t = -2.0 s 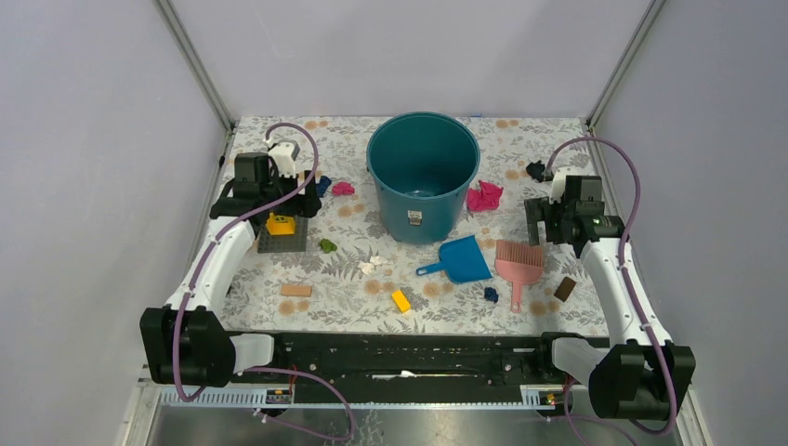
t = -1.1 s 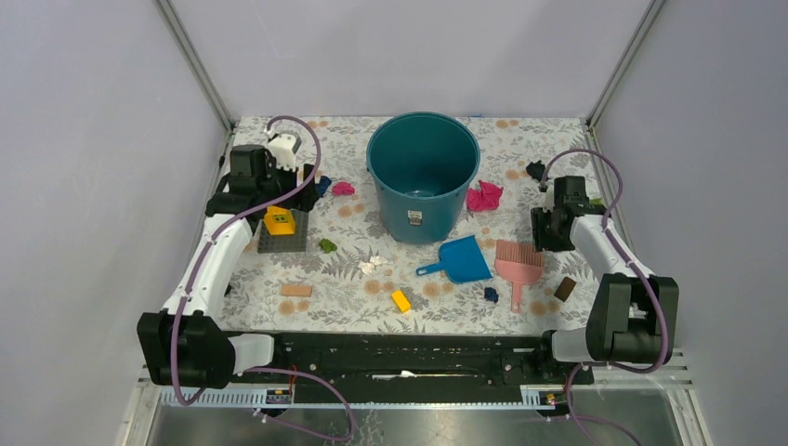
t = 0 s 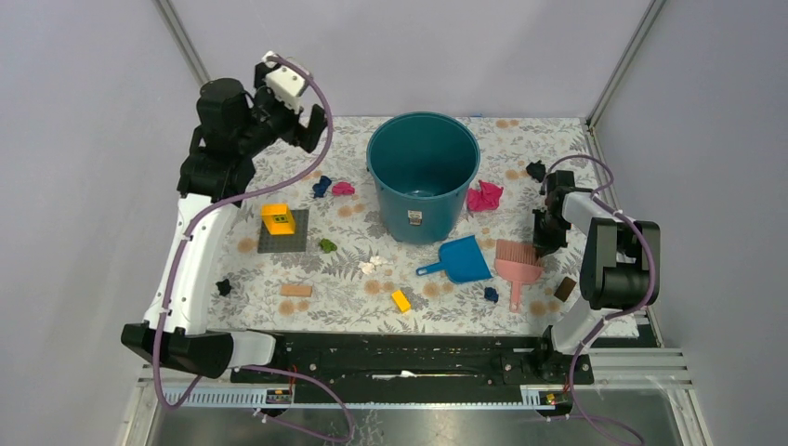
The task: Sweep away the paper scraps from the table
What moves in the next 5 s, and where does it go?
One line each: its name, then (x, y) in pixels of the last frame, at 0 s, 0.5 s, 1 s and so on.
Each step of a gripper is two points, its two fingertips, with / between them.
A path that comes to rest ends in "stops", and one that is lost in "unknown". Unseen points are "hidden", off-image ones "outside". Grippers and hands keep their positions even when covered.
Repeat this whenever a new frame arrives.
pink hand brush: (518, 270) (522, 252) (519, 222) (510, 189) (506, 168) (492, 144) (474, 119) (465, 104) (458, 99) (450, 111) (428, 148)
robot's left gripper: (297, 93)/(331, 119) (426, 142)/(428, 186) (465, 147)/(472, 190) (475, 132)/(483, 165) (486, 157)/(487, 174) (497, 163)/(497, 168) (476, 136)/(476, 137) (460, 121)/(460, 122) (456, 115)/(456, 115) (426, 118)/(432, 132) (408, 125)/(414, 169)
robot's right gripper: (539, 255)/(539, 255) (535, 236)/(535, 236) (535, 207)/(535, 207) (539, 160)/(539, 160) (532, 141)/(532, 141) (530, 128)/(530, 128) (511, 122)/(534, 116) (494, 148)/(501, 144) (476, 157)/(478, 155) (479, 170)/(479, 170) (465, 212)/(465, 212)

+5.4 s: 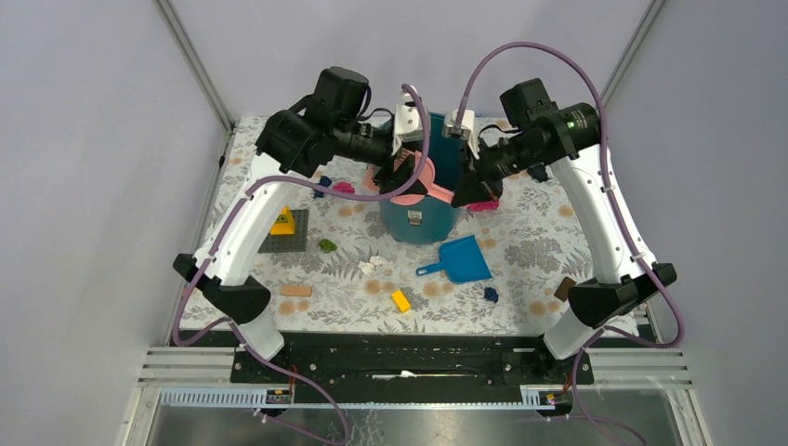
pink hand brush: (408, 180) (404, 183) (406, 178) (404, 171) (404, 171) (426, 153) (464, 121) (520, 125) (554, 164) (559, 183) (558, 186)
robot's left gripper: (428, 161)/(428, 190) (426, 178)/(426, 180) (418, 156)/(418, 156) (417, 148)/(416, 149) (416, 149)/(416, 150) (417, 150)/(417, 150) (406, 145)/(412, 156) (409, 235)/(407, 267) (421, 263)/(424, 294) (418, 267)/(425, 291) (418, 266)/(423, 286)
robot's right gripper: (452, 201)/(452, 201) (447, 200)/(451, 185) (446, 173)/(453, 167) (445, 167)/(449, 163) (445, 162)/(447, 161) (446, 162)/(446, 162) (480, 138)/(480, 138) (558, 127)/(559, 127) (579, 183)/(581, 183) (576, 196)/(577, 196) (574, 198)/(575, 198)

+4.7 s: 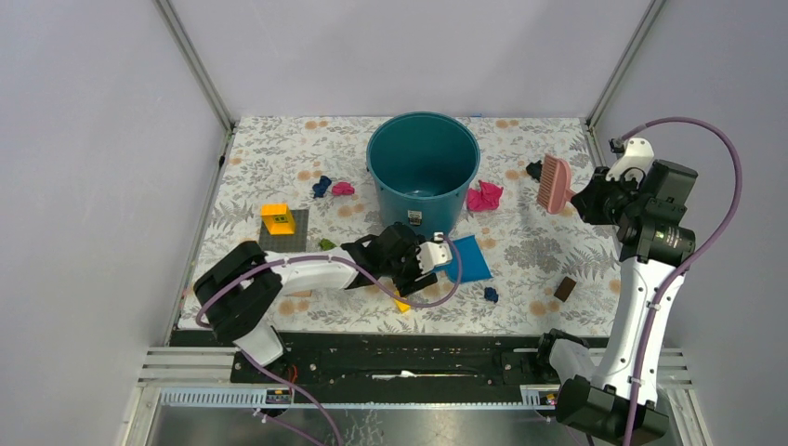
pink hand brush: (558, 186) (558, 187) (566, 183) (601, 161) (564, 145) (531, 166) (538, 191) (522, 234) (489, 290) (514, 253) (545, 207)
blue dustpan: (459, 260) (459, 263) (456, 268) (446, 270) (435, 274) (430, 274) (428, 272) (423, 271) (419, 269) (419, 267) (426, 265)
black paper scrap: (537, 171) (537, 171) (537, 171) (537, 171) (537, 171) (531, 197) (524, 220) hidden hidden hidden (523, 223)
dark blue paper scrap: (491, 294) (491, 294) (491, 296) (490, 297) (490, 297) (490, 297) (490, 297) hidden hidden hidden (507, 239)
robot's left gripper: (417, 263)/(423, 287) (423, 268)/(426, 282) (426, 272)/(427, 278) (410, 273)/(411, 279) (398, 276)/(399, 283) (392, 275)/(393, 282) (394, 274)/(395, 280) (389, 270)/(390, 276) (383, 272)/(384, 278) (382, 270)/(383, 276) (391, 264)/(392, 270)
robot's right gripper: (575, 198)/(576, 198) (574, 199)/(575, 199) (574, 195)/(576, 195) (615, 166)/(616, 166) (581, 132)/(582, 131) (537, 167)/(537, 166) (560, 178)/(561, 177) (515, 245)/(516, 244) (506, 275)/(506, 273) (521, 232)/(521, 231) (551, 190)/(552, 189)

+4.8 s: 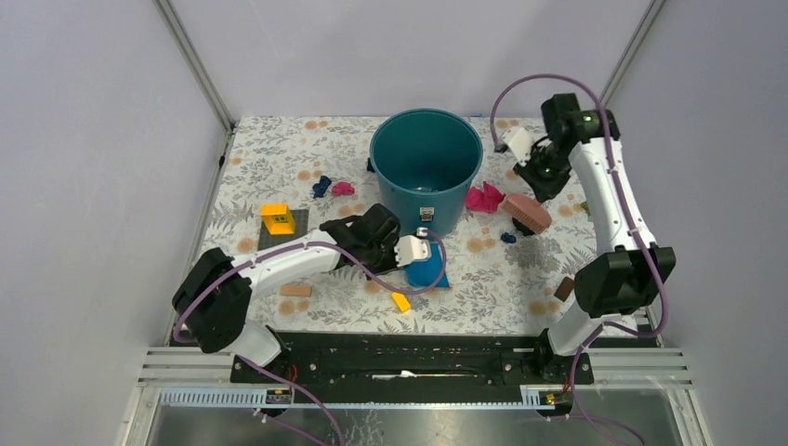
pink hand brush: (527, 212) (583, 197) (609, 181) (579, 196) (530, 217) (508, 231) (504, 210) (494, 169) (497, 190) (512, 205) (539, 219)
blue dustpan: (420, 265) (438, 264) (454, 257) (464, 252) (476, 250) (480, 252) (472, 258) (462, 261) (455, 260) stops
large pink paper scrap: (485, 198) (485, 198) (485, 198) (485, 198) (485, 198) (485, 198) (485, 199) (486, 201) (492, 216) (505, 245) (503, 245)
black paper scrap: (523, 223) (523, 223) (523, 223) (522, 224) (511, 232) (496, 253) hidden (462, 269) (454, 267) (449, 265) hidden
dark blue paper scrap: (507, 238) (507, 240) (507, 240) (507, 240) (504, 244) (489, 263) (473, 271) (463, 275) (456, 273) stops
green paper scrap: (592, 206) hidden (591, 206) (572, 209) (520, 232) (483, 254) (471, 260) (459, 264) (453, 262) stops
robot's left gripper: (386, 267)/(387, 273) (404, 267)/(405, 273) (420, 260)/(422, 266) (430, 256)/(432, 261) (441, 255)/(443, 261) (447, 256)/(449, 262) (436, 261)/(438, 267) (426, 266)/(427, 272) (417, 265)/(419, 270) stops
robot's right gripper: (540, 200)/(541, 199) (594, 188)/(595, 188) (617, 180)/(618, 179) (581, 187)/(582, 187) (535, 210)/(536, 210) (517, 231)/(518, 230) (534, 199)/(535, 199) (510, 157)/(511, 157) (519, 186)/(520, 186) (536, 191)/(537, 191) (560, 204)/(561, 204)

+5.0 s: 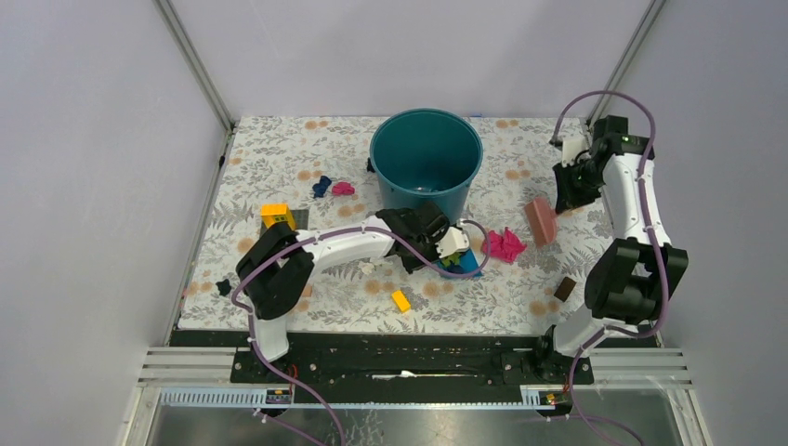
pink hand brush: (542, 221) (509, 230) (504, 222) (537, 201) (551, 203) (550, 214) (544, 218) (542, 216) stops
blue dustpan: (456, 257) (464, 258) (465, 264) (464, 256) (482, 234) (492, 213) (471, 165) (436, 128) (406, 123) (401, 128) (421, 133)
large pink paper scrap: (502, 245) (489, 247) (477, 245) (512, 236) stops
black paper scrap: hidden hidden hidden (467, 245) (484, 222) (494, 199) (471, 153) (436, 121) (417, 127) hidden hidden
dark blue paper scrap: (456, 269) (471, 266) (464, 276) (463, 270) (481, 250) (488, 231) (468, 185) hidden hidden hidden hidden
green paper scrap: (452, 259) (456, 261) (450, 268) (453, 260) (470, 237) (475, 215) (453, 175) (419, 136) (395, 123) hidden hidden
robot's left gripper: (417, 262)/(419, 268) (426, 262)/(428, 267) (427, 270)/(428, 275) (425, 263)/(426, 269) (435, 241)/(436, 248) (444, 219)/(445, 227) (431, 179)/(432, 187) (376, 140)/(379, 147) (357, 120)/(358, 128) (357, 114)/(356, 121) (353, 93)/(353, 101)
robot's right gripper: (557, 211)/(559, 211) (524, 224)/(525, 224) (528, 211)/(529, 211) (557, 191)/(558, 191) (568, 191)/(569, 191) (571, 200)/(572, 200) (563, 208)/(564, 208) (561, 208)/(562, 208) (558, 209)/(559, 209) stops

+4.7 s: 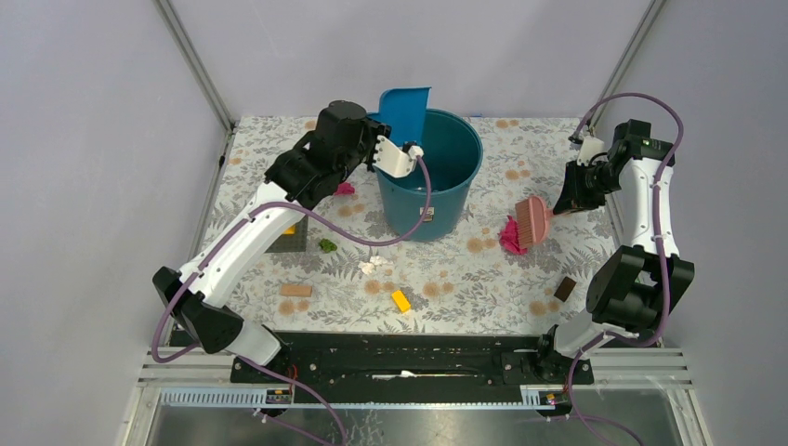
pink hand brush: (536, 219) (537, 215) (542, 211) (556, 203) (545, 207) (514, 225) (505, 225) (523, 209) (513, 214) (479, 231) (472, 238)
blue dustpan: (401, 122) (439, 143) (466, 196) (466, 269) (458, 274) (465, 271) (468, 269) (477, 249) (455, 193) (415, 156) (403, 151)
large pink paper scrap: (513, 235) (513, 235) (513, 235) (513, 235) (513, 235) (496, 254) (475, 272) (478, 256) (453, 200) (408, 164) (398, 161)
robot's left gripper: (355, 111)/(354, 118) (354, 73)/(357, 81) (421, 201)/(419, 209) (426, 252)/(424, 259) (421, 267)/(421, 274) (425, 271)/(426, 277) (431, 270)/(432, 276) (431, 254)/(432, 260) (415, 206)/(417, 213) (356, 176)/(360, 182) (349, 179)/(353, 185)
robot's right gripper: (555, 212)/(556, 212) (555, 211)/(556, 211) (560, 204)/(560, 204) (574, 197)/(575, 197) (567, 196)/(568, 196) (528, 219)/(529, 219) (521, 224)/(522, 224) (548, 201)/(549, 201) (554, 194)/(555, 193) (500, 223)/(500, 223) (498, 220)/(499, 220)

